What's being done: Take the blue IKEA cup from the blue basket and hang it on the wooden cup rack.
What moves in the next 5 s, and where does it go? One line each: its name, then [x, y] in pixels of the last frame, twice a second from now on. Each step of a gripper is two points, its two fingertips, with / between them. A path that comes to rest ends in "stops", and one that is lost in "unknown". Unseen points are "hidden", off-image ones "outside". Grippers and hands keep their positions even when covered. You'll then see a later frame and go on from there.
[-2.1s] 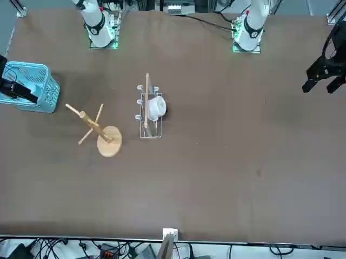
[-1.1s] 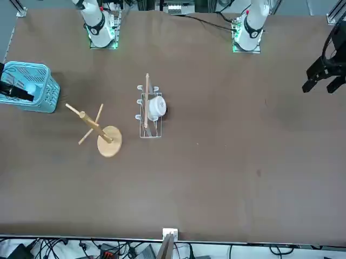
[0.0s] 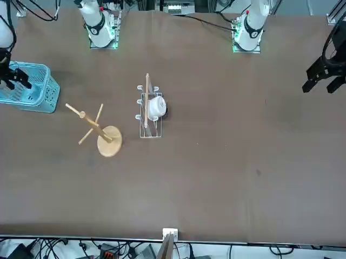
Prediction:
left gripper: [31, 87]/[14, 89] [34, 90]/[17, 92] [37, 91]/[22, 94] [40, 92]/[26, 94] stops

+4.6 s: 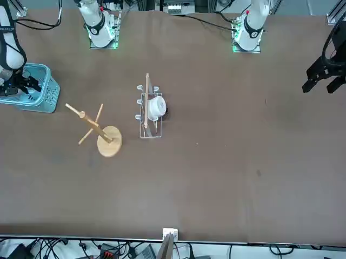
light blue cup: [32, 92] [32, 93] [26, 94] [17, 93] [11, 83] [19, 82] [28, 81] [42, 89] [50, 98] [57, 107] [64, 112]
left gripper: [41, 91]/[28, 93] [41, 91]/[28, 94] [33, 93]/[19, 96] [21, 89]/[6, 93] [11, 75]/[0, 87] [18, 72]/[9, 88] [25, 69]/[18, 88] [38, 78]/[33, 97] [46, 88]/[43, 107] [53, 97]/[49, 115] [61, 103]/[57, 120]

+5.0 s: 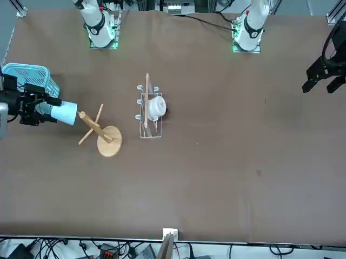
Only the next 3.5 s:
light blue cup: [64, 112] [69, 113] [73, 112] stops
left gripper: [61, 103]/[57, 120] [62, 102]/[57, 121] [52, 101]/[46, 119] [38, 93]/[25, 107] [30, 88]/[19, 94] [32, 90]/[29, 93] [34, 90]/[31, 93] [36, 91]/[34, 94]

